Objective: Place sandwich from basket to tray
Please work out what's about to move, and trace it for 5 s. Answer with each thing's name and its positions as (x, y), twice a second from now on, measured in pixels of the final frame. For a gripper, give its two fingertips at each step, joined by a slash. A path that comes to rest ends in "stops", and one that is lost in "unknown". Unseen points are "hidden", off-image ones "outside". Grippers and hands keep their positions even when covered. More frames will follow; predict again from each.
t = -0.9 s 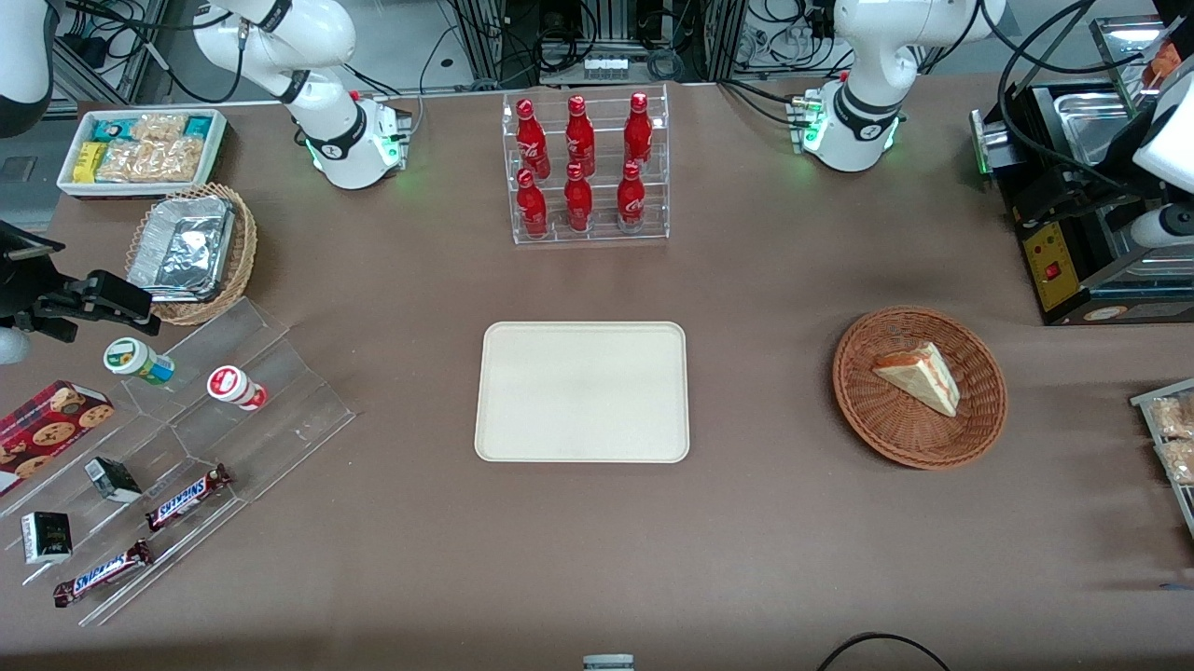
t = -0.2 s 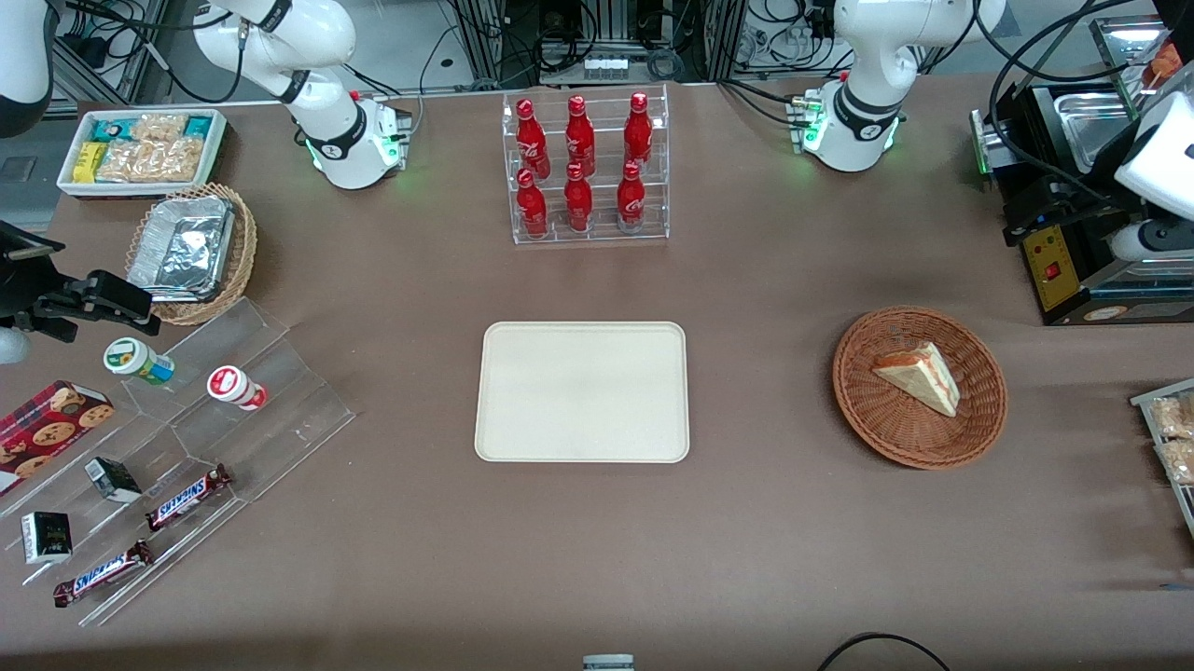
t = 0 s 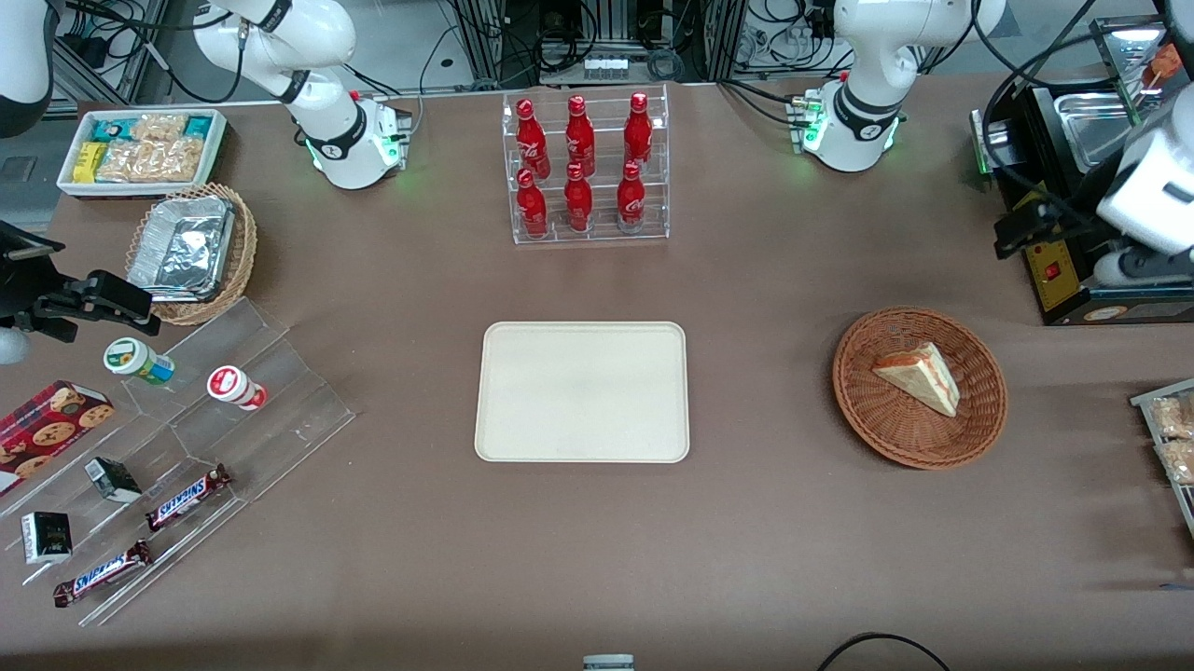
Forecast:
triangular sandwich: (922, 376) (922, 376) (922, 376) (922, 376) (922, 376) (919, 377) (856, 381) (792, 385) (735, 389) (697, 394) (660, 400)
gripper: (1001, 252)/(1079, 243) (981, 317)/(1044, 296) (941, 357)/(988, 327) (924, 366)/(955, 332) (916, 375)/(938, 337) (906, 383)/(926, 350) (896, 378)/(910, 361) (800, 368)/(819, 360) (706, 365)/(725, 362) (649, 371)/(669, 371) (636, 382)/(656, 382)

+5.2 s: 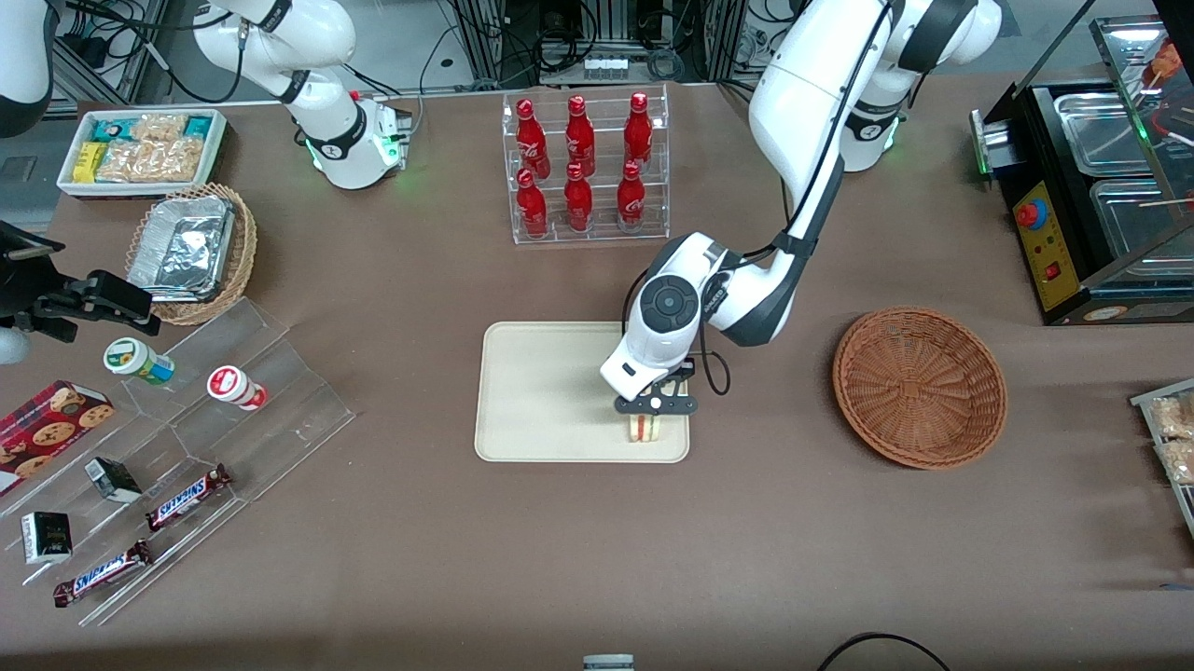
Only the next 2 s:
gripper: (631, 382)/(660, 382) (627, 384)/(680, 381) (758, 380)/(818, 368) (907, 329)/(974, 316) (994, 266)/(1067, 253)

